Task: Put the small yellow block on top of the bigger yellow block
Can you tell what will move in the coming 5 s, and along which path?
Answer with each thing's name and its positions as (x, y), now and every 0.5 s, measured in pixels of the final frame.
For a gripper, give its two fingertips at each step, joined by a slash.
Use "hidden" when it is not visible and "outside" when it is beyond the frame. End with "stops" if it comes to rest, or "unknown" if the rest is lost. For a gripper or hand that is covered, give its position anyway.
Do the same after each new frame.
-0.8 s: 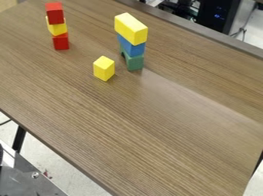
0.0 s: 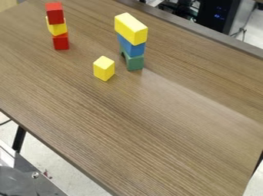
small yellow cube: (104, 68) (104, 68) (104, 68) (104, 68) (103, 68) (103, 67) (99, 66) (97, 50) (97, 19) (112, 4) (122, 7)
black robot gripper: outside outside outside (88, 51)/(111, 69) (87, 53)/(111, 69) (87, 54)/(110, 69) (88, 57)/(106, 68) (88, 41)/(105, 50) (88, 12)/(106, 18) (102, 0)/(120, 4) (112, 0)/(130, 7)

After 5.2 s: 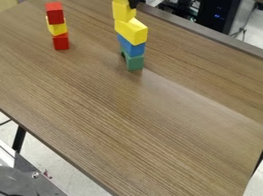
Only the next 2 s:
small yellow cube: (124, 9) (128, 12) (129, 17) (132, 17) (133, 17)
black robot gripper: (115, 0)/(132, 8) (119, 3)/(137, 13) (120, 8)/(138, 18) (121, 8)/(143, 18) (119, 7)/(145, 20)

